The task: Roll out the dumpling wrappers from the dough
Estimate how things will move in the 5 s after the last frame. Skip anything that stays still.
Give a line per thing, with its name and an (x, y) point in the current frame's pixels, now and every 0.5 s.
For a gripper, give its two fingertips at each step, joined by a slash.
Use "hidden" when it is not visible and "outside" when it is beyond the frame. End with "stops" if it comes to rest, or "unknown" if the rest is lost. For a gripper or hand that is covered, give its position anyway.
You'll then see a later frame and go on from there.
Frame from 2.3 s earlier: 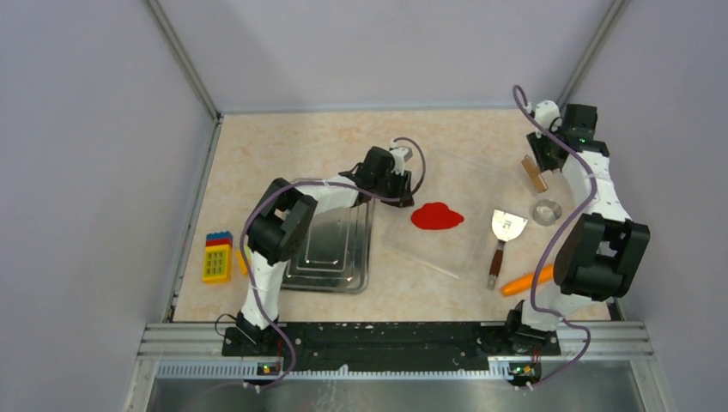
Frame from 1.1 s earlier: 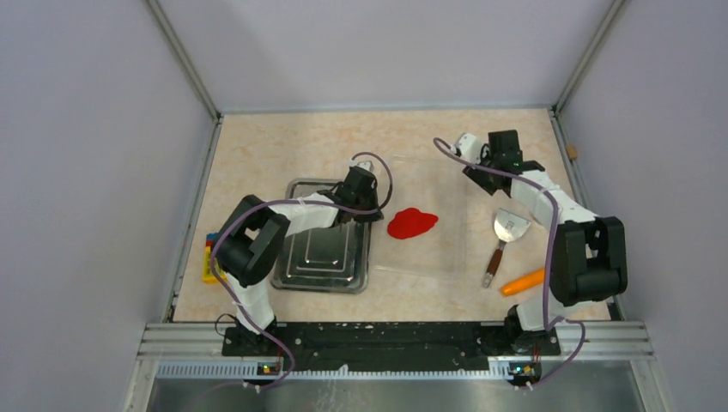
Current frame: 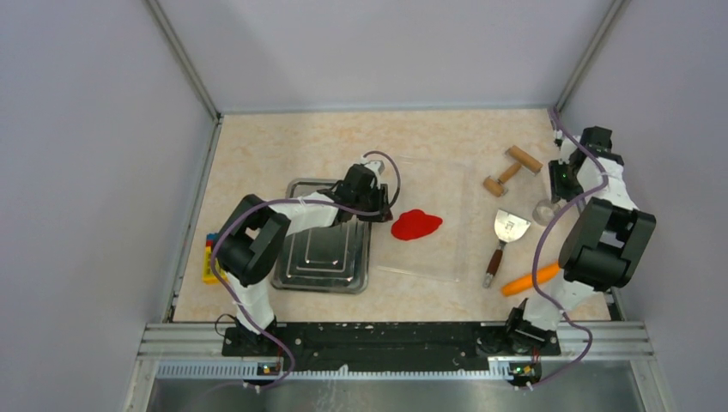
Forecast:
metal ring cutter: (546, 212) (544, 209) (543, 206) (490, 176) (427, 172) (412, 181) (411, 193) (411, 212) (412, 216) (412, 221) (413, 222)
robot's left gripper: (383, 216)/(392, 217) (383, 216)/(393, 217) (381, 211)/(393, 214) (394, 172)/(405, 176) (406, 153)/(415, 156) (401, 172)/(405, 172) (401, 191)/(401, 191) (403, 205)/(403, 205) (403, 210)/(403, 210) (404, 215)/(404, 215) (405, 217)/(405, 217)
robot's right gripper: (554, 201)/(567, 200) (556, 203)/(566, 202) (556, 204)/(557, 204) (487, 173)/(488, 172) (435, 172)/(436, 172) (423, 177)/(424, 177) (421, 197)/(422, 197) (421, 210)/(422, 210) (422, 215)/(423, 215) stops

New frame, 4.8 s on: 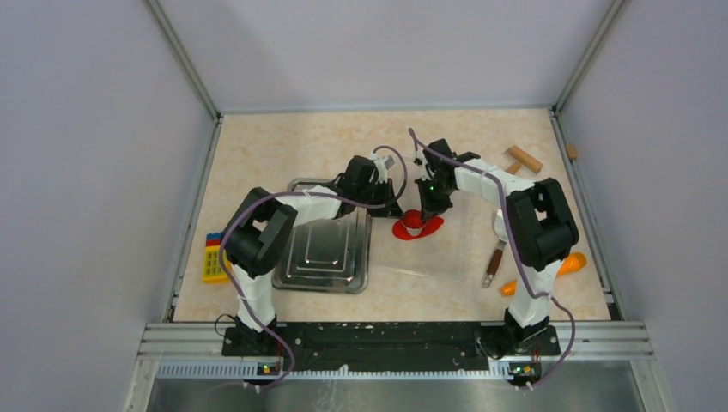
robot's left gripper: (404, 216)/(404, 216) (405, 219)/(405, 219) (408, 218)/(408, 218) (410, 215)/(410, 215) (408, 217)/(408, 217) (407, 217)/(407, 217) (408, 216)/(408, 216) (407, 216)/(407, 216) (406, 216)/(406, 216) (398, 214)/(402, 216) (400, 202)/(404, 204)
robot's right gripper: (423, 220)/(424, 219) (424, 221)/(424, 221) (425, 220)/(426, 220) (425, 221)/(426, 221) (423, 219)/(424, 219) (422, 219)/(423, 219) (422, 218)/(422, 218) (421, 218)/(422, 218) (416, 221)/(422, 220) (414, 202)/(423, 200) (404, 227)/(405, 215)

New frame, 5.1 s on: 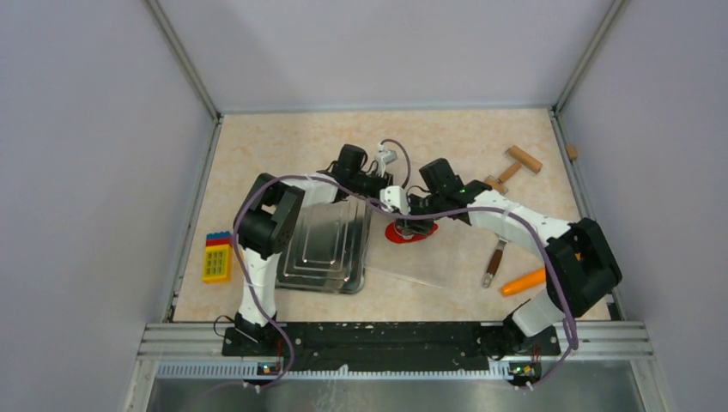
robot's left gripper: (400, 208)/(403, 210) (404, 211)/(407, 213) (408, 215)/(409, 216) (408, 216)/(408, 216) (408, 216)/(408, 216) (405, 216)/(405, 216) (396, 218)/(397, 219) (371, 181)/(375, 183) (362, 185)/(367, 187) (351, 190)/(358, 193) (351, 192)/(359, 194)
robot's right gripper: (403, 231)/(403, 219) (407, 237)/(405, 227) (407, 237)/(406, 234) (406, 237)/(405, 236) (405, 237)/(405, 236) (403, 238)/(403, 237) (403, 238)/(402, 237) (405, 228)/(405, 227) (427, 215)/(427, 214) (498, 212)/(499, 211) (543, 212)/(544, 212)

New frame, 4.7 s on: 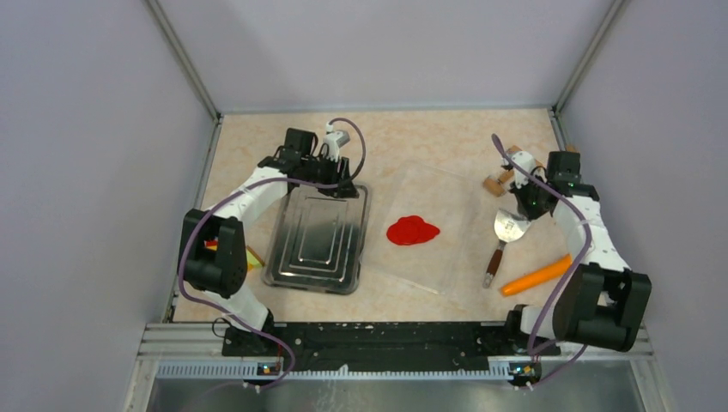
flattened red dough sheet: (412, 231) (412, 231) (412, 231) (412, 231) (413, 231) (413, 231) (413, 231) (414, 230) (414, 230) (422, 227) (431, 219)
robot's left gripper: (351, 192)/(358, 195) (351, 194)/(359, 197) (355, 203)/(361, 206) (373, 206)/(380, 208) (387, 199)/(395, 200) stops
robot's right gripper: (522, 210)/(522, 209) (540, 215)/(548, 212) (515, 187)/(528, 179) (438, 235)/(439, 223) (409, 251)/(406, 229) (393, 250)/(386, 227) (391, 243)/(385, 221) (390, 232)/(389, 228) (389, 226)/(389, 225) (400, 223)/(400, 222) (429, 198)/(429, 197)

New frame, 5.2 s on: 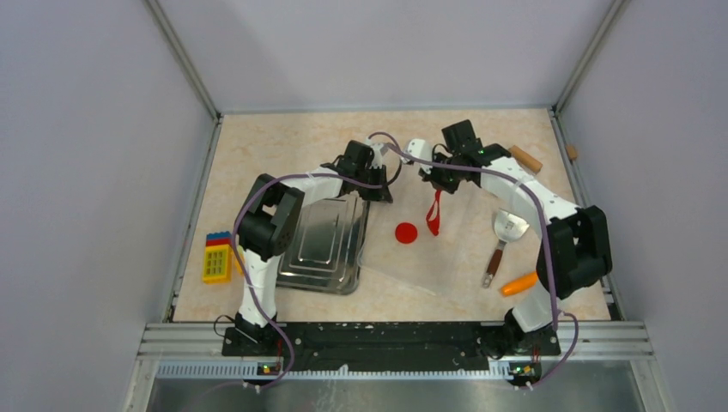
flattened red dough sheet: (433, 214) (443, 200) stops
metal scraper with wooden handle: (503, 242) (503, 242) (503, 242) (503, 243) (503, 244) (487, 228) (456, 205) (431, 195) (425, 188) (418, 182) (419, 180)
robot's left gripper: (390, 201)/(392, 201) (390, 203)/(392, 203) (388, 204)/(393, 204) (384, 200)/(391, 201) (366, 182)/(374, 183) (379, 166)/(385, 171) (407, 161)/(412, 163) (411, 166)/(416, 165) (409, 175)/(409, 175) (397, 170)/(397, 170) (397, 171)/(397, 171)
robot's right gripper: (436, 185)/(436, 184) (436, 183)/(442, 172) (465, 195)/(480, 190) (488, 240)/(505, 245) (496, 258)/(503, 261) (489, 229)/(494, 231) (455, 217)/(459, 214) (441, 204)/(444, 199) (439, 199)/(444, 192) (449, 178)/(468, 183) (441, 178)/(450, 186)

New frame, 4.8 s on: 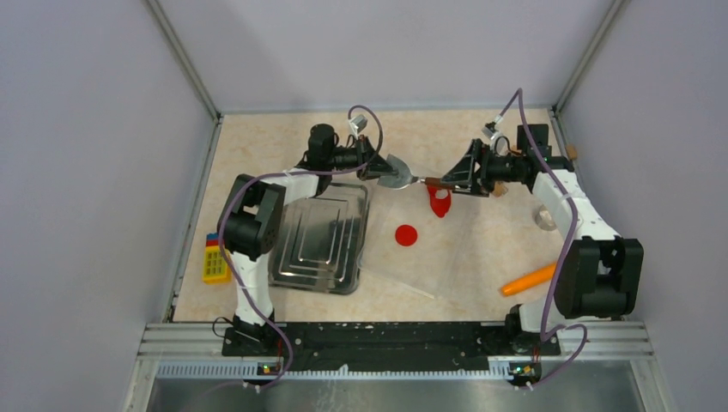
metal scraper with wooden handle: (419, 180) (419, 180) (421, 181) (430, 193) (451, 217) (456, 224) (457, 230) (453, 231) (445, 230) (440, 227) (433, 226)
robot's left gripper: (397, 170)/(397, 170) (398, 171)/(398, 171) (400, 173)/(400, 173) (396, 189)/(399, 185) (387, 186)/(392, 187) (389, 200)/(391, 200) stops
robot's right gripper: (441, 180)/(452, 189) (441, 180)/(449, 187) (440, 181)/(445, 187) (448, 195)/(451, 198) (469, 219)/(474, 221) (474, 221)/(480, 222) (474, 226)/(479, 227) (471, 227)/(476, 229) (465, 226)/(469, 228) (457, 222)/(462, 224) (453, 222)/(456, 223)

